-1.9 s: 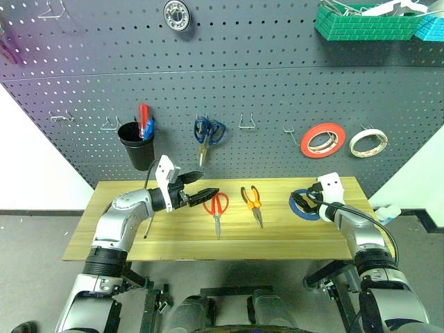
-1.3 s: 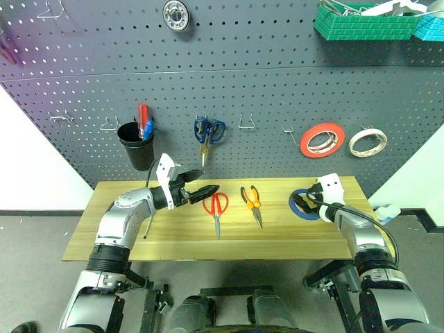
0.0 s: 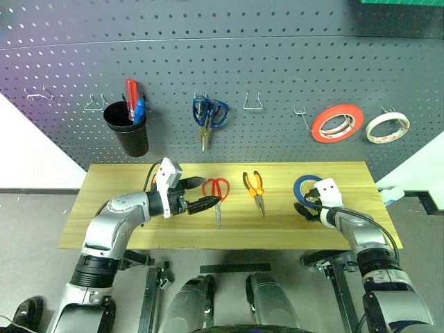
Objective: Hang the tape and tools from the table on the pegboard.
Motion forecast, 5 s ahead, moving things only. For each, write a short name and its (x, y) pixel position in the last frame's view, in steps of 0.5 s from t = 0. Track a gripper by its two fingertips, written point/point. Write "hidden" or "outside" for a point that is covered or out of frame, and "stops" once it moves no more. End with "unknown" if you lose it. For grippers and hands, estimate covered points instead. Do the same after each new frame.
blue tape roll: (310, 191) (311, 192) (312, 192) (314, 194) (310, 194) (306, 194) (308, 169) (309, 141) (311, 135) (294, 132) (297, 133)
left gripper: (207, 180)/(221, 198) (207, 181)/(220, 203) (207, 182)/(218, 207) (207, 182)/(216, 210) (206, 178)/(216, 204) (205, 173)/(215, 198) (204, 166)/(214, 192) (203, 162)/(213, 188) (204, 164)/(214, 189) (202, 162)/(213, 185) (194, 158)/(206, 178)
right gripper: (294, 204)/(305, 195) (296, 203)/(305, 194) (298, 202)/(305, 193) (300, 200)/(305, 193) (296, 199)/(302, 194) (291, 198)/(299, 196) (291, 176)/(300, 173) (291, 151)/(300, 147) (291, 144)/(301, 140) (282, 148)/(299, 142) (272, 166)/(291, 157)

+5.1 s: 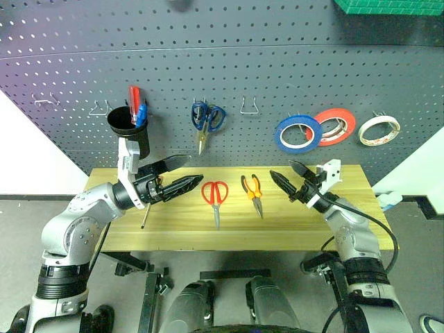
blue tape roll: (298, 134) (297, 132) (301, 134) (303, 134) (306, 130) (308, 127) (314, 124) (311, 123) (313, 122) (312, 124) (306, 132)
orange-handled pliers: (253, 195) (254, 195) (258, 196) (259, 196) (259, 194) (259, 191) (260, 189) (258, 187) (253, 185) (252, 170) (255, 143)
red-handled scissors: (215, 200) (216, 200) (220, 200) (221, 200) (221, 197) (220, 195) (220, 193) (220, 191) (220, 191) (219, 192) (218, 199)
black and orange screwdriver: (151, 201) (152, 201) (156, 198) (157, 197) (155, 194) (154, 192) (152, 189) (152, 188) (152, 187) (152, 189) (152, 197)
left gripper: (191, 157)/(204, 176) (172, 159)/(188, 179) (163, 164)/(181, 184) (164, 165)/(183, 186) (165, 167)/(184, 189) (166, 169)/(185, 191) (167, 172)/(187, 194) (167, 171)/(186, 193) (167, 165)/(186, 186) (170, 154)/(188, 176) (176, 142)/(194, 165)
right gripper: (270, 171)/(289, 160) (254, 189)/(273, 183) (244, 184)/(259, 176) (246, 189)/(260, 181) (247, 189)/(262, 182) (248, 189)/(263, 183) (249, 188)/(264, 182) (249, 188)/(262, 183) (245, 186)/(258, 181) (244, 173)/(259, 169) (246, 147)/(262, 142)

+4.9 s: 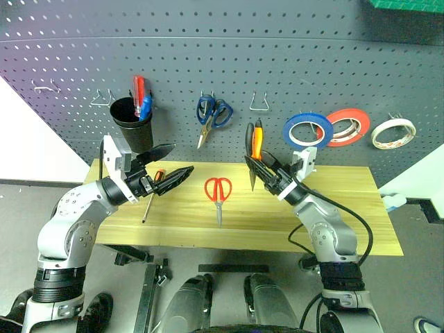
blue tape roll: (308, 131) (297, 138) (290, 139) (286, 139) (285, 139) (289, 140) (295, 140) (298, 137) (302, 133) stops
orange-handled pliers: (254, 152) (260, 107) (252, 84) (253, 71) (251, 79) (251, 80) (255, 72) (258, 77) (258, 92) (258, 97) (260, 98)
red-handled scissors: (219, 197) (215, 205) (212, 207) (212, 207) (212, 207) (212, 207) (216, 206) (218, 203) (218, 199) stops
black and orange screwdriver: (153, 195) (151, 204) (149, 206) (148, 207) (148, 207) (149, 206) (153, 204) (155, 200) (154, 196) stops
left gripper: (176, 144)/(194, 166) (176, 135)/(195, 157) (179, 133)/(198, 155) (179, 136)/(199, 158) (177, 141)/(196, 163) (174, 146)/(195, 168) (172, 150)/(194, 171) (170, 154)/(192, 176) (168, 154)/(189, 176) stops
right gripper: (245, 156)/(261, 151) (248, 113)/(266, 108) (240, 86)/(259, 84) (241, 71)/(261, 71) (238, 78)/(259, 78) (238, 79)/(260, 78) (242, 72)/(265, 70) (247, 77)/(269, 75) (248, 94)/(270, 90) (247, 97)/(272, 91) (244, 105)/(274, 99)

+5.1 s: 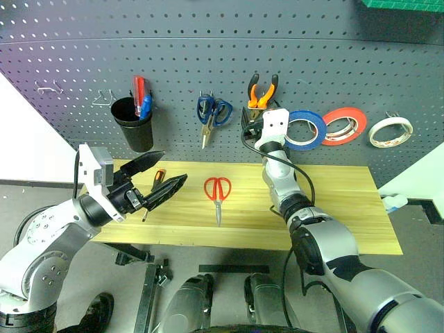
left gripper: (165, 152)/(187, 175) (167, 148)/(189, 170) (168, 144)/(190, 166) (170, 143)/(191, 163) (186, 160)/(207, 176) (200, 181)/(217, 192) (208, 198)/(227, 199) (208, 202)/(227, 202) (207, 204)/(224, 204) (209, 205)/(224, 205) (212, 205)/(223, 205)
right gripper: (243, 108)/(275, 101) (250, 101)/(285, 92) (256, 94)/(296, 83) (261, 105)/(300, 91) (276, 168)/(295, 148) (282, 193)/(293, 166) (280, 190)/(292, 162) (279, 181)/(292, 154) (280, 182)/(293, 157) (291, 205)/(302, 175) (302, 207)/(312, 176)

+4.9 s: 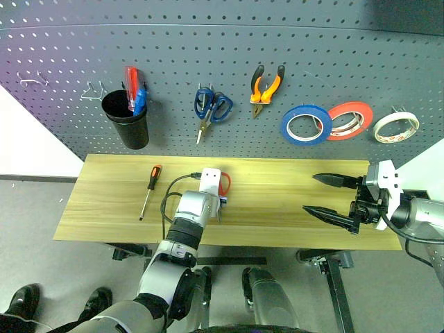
red-handled scissors: (217, 193) (217, 193) (216, 191) (219, 184) (222, 184) (227, 173) (220, 154) (210, 133) (206, 124) (210, 123) (214, 121)
left gripper: (212, 205)/(223, 205) (216, 205)/(221, 205) (214, 202)/(218, 202) (214, 194)/(219, 195) (214, 191)/(219, 194) (216, 182)/(220, 185) (208, 164)/(212, 167) (198, 143)/(202, 146) (195, 135)/(200, 138) (202, 134)/(206, 136) (206, 130)/(211, 132)
right gripper: (302, 207)/(312, 176) (302, 207)/(312, 176) (302, 202)/(313, 172) (303, 199)/(314, 169) (307, 195)/(319, 166) (319, 194)/(328, 166) (334, 193)/(340, 166) (350, 193)/(351, 166) (356, 190)/(356, 164) (356, 186)/(356, 160) (353, 188)/(352, 157)

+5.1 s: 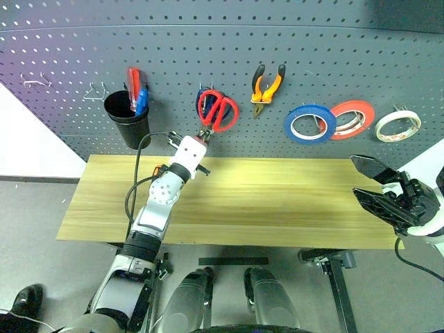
blue tape roll: (310, 124) (302, 122) (302, 123) (302, 123) (302, 122) (308, 116) (309, 109) (310, 106) stops
orange-handled pliers: (265, 91) (256, 90) (257, 91) (257, 90) (257, 89) (262, 80) (263, 73) (263, 69) stops
red-handled scissors: (214, 120) (201, 123) (204, 118) (204, 118) (204, 119) (202, 111) (199, 105) stops
black and orange screwdriver: (151, 191) (147, 193) (148, 193) (148, 193) (146, 192) (144, 187) (141, 183) stops
left gripper: (207, 129)/(212, 131) (194, 137)/(221, 154) (171, 165)/(197, 177) (143, 175)/(168, 179) (132, 182)/(154, 183) (137, 181)/(156, 182) (139, 177)/(156, 178) (138, 176)/(153, 176) (139, 176)/(151, 177) stops
right gripper: (352, 189)/(350, 156) (353, 184)/(352, 153) (341, 189)/(339, 156) (322, 199)/(320, 163) (316, 206)/(314, 171) (322, 218)/(322, 182) (330, 233)/(330, 194) (333, 235)/(333, 196) (329, 221)/(328, 182) (324, 207)/(324, 168) (325, 197)/(324, 159)

